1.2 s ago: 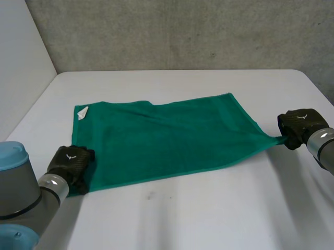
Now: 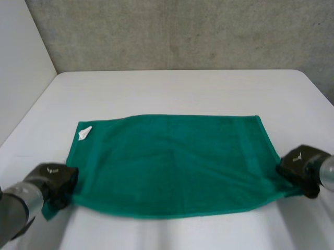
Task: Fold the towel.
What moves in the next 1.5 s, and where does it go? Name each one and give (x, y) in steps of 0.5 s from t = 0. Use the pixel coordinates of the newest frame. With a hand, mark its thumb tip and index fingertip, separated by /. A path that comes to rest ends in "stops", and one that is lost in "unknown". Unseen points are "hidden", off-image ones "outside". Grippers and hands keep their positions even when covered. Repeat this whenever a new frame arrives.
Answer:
green towel: (173, 166) (172, 139) (173, 132) (173, 132)
left robot hand: (65, 204)/(73, 190) (78, 127)/(81, 115) (91, 116)/(95, 95) (84, 116)/(92, 74)
right robot hand: (308, 194)/(281, 173) (272, 122)/(265, 109) (262, 114)/(255, 89) (264, 111)/(257, 73)

